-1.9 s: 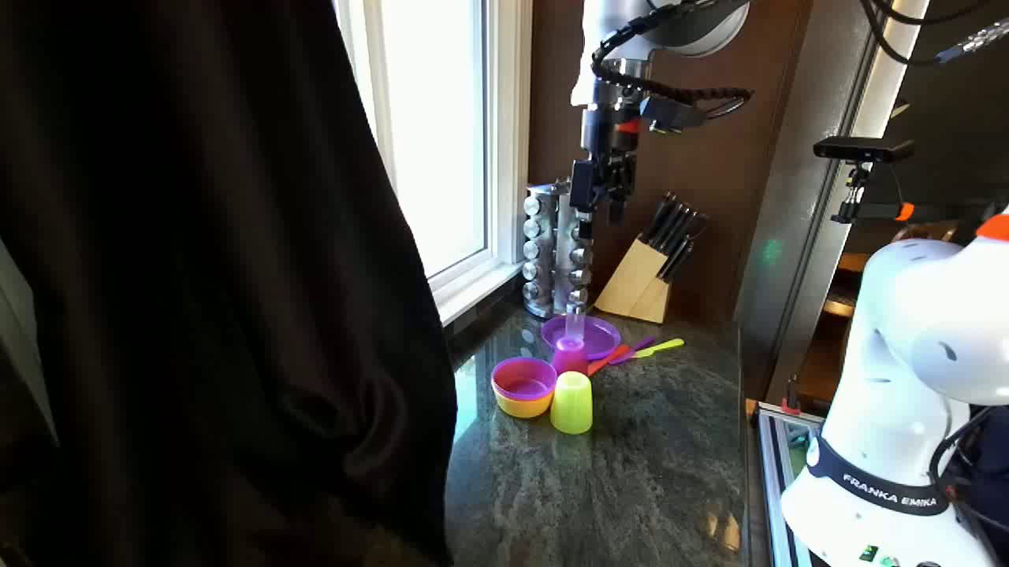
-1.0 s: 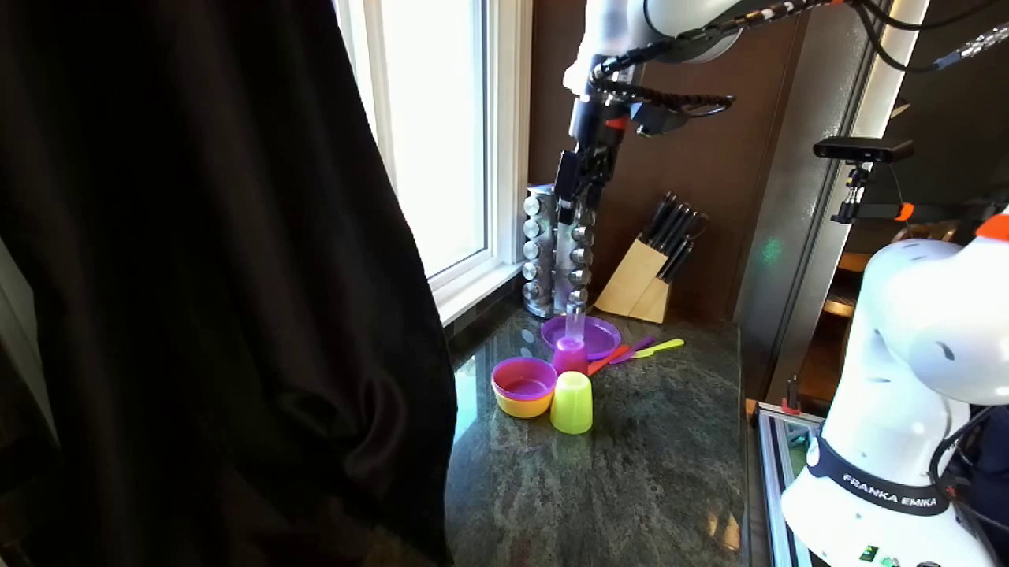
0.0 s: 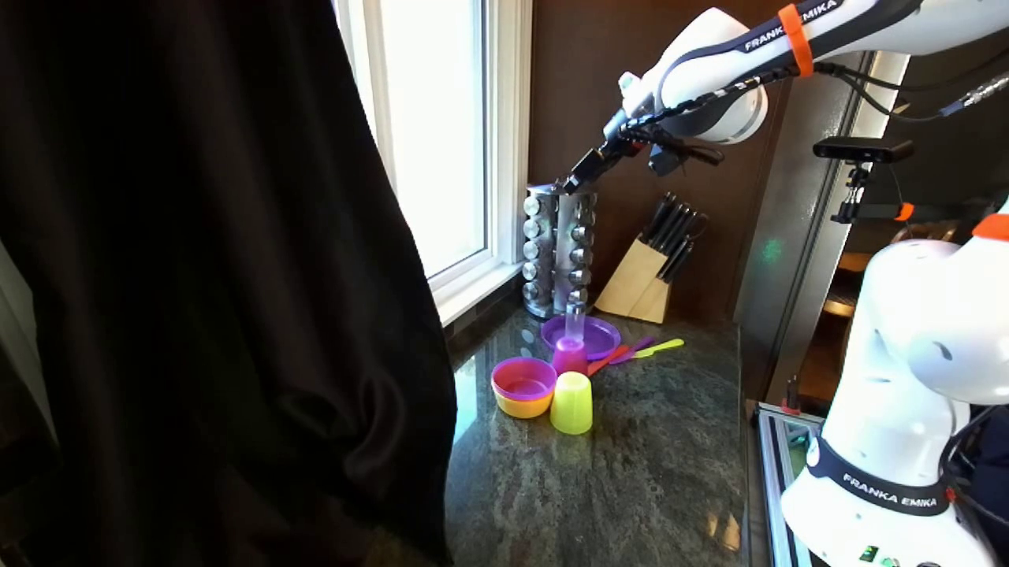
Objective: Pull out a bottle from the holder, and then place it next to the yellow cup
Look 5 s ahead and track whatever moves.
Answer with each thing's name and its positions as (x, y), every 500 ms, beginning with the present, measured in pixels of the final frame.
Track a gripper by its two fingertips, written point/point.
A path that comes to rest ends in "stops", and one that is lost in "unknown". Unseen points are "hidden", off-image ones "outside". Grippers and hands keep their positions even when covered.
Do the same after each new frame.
gripper: (586, 181)/(568, 191) (591, 168)/(570, 178) (615, 197)/(597, 207) (614, 219)/(599, 230) (616, 221)/(601, 231) (612, 220)/(596, 230) (609, 220)/(593, 229) (599, 221)/(582, 229) (595, 220)/(578, 228) (587, 229)/(576, 234) (585, 229)/(576, 233)

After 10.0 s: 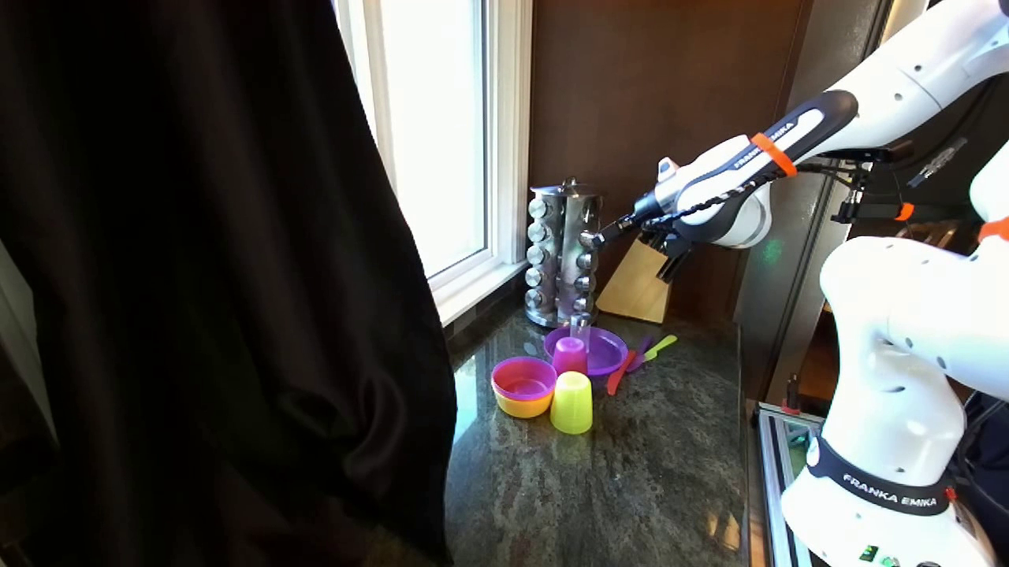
spice bottle with silver cap: (583, 238) (586, 238) (589, 235) (591, 236) (588, 238) (585, 241) (588, 241) (596, 242) (605, 245) (610, 253) (615, 261)
gripper: (604, 238)/(594, 242) (606, 237)/(595, 242) (610, 231)/(601, 238) (609, 231)/(602, 241) (608, 232)/(601, 242) (603, 236)/(595, 244) (605, 236)/(598, 244) (616, 236)/(610, 246) (624, 238)/(619, 249) (624, 238)/(621, 251) (633, 245)/(630, 259)

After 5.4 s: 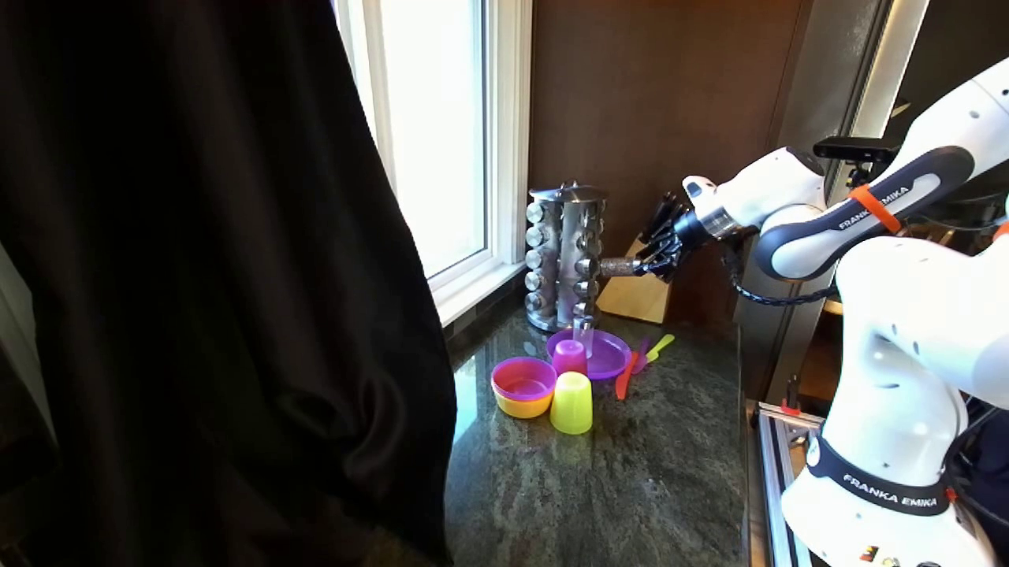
spice bottle with silver cap: (620, 268) (630, 293) (638, 303) (641, 304) (642, 305) (643, 306) (645, 307) (646, 310) (642, 330) (638, 349) (631, 359)
gripper: (637, 258)/(635, 272) (643, 281)/(644, 295) (650, 288)/(654, 302) (653, 290)/(661, 304) (647, 284)/(657, 299) (648, 288)/(660, 303) (647, 284)/(659, 299) (646, 291)/(663, 303) (630, 309)/(651, 317) (627, 331)/(650, 334) (625, 329)/(649, 332)

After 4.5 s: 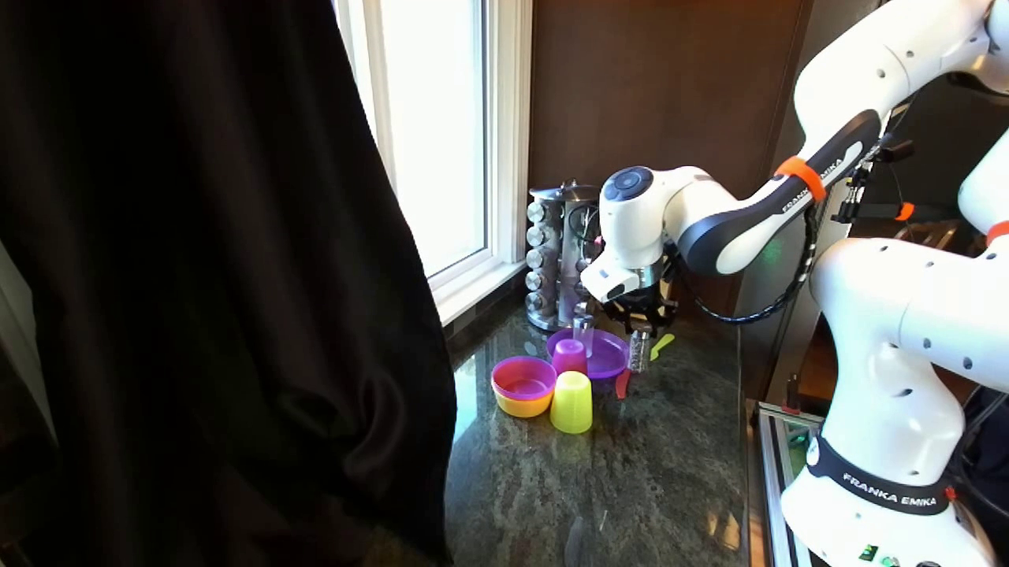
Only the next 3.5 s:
spice bottle with silver cap: (638, 348) (631, 359) (624, 369) (617, 379) (612, 386) stops
gripper: (628, 330)/(651, 333) (626, 329)/(649, 332) (608, 345)/(633, 345) (600, 366)/(625, 364) (589, 372)/(614, 369) (580, 381)/(627, 375) (588, 376)/(639, 369) (602, 309)/(657, 314)

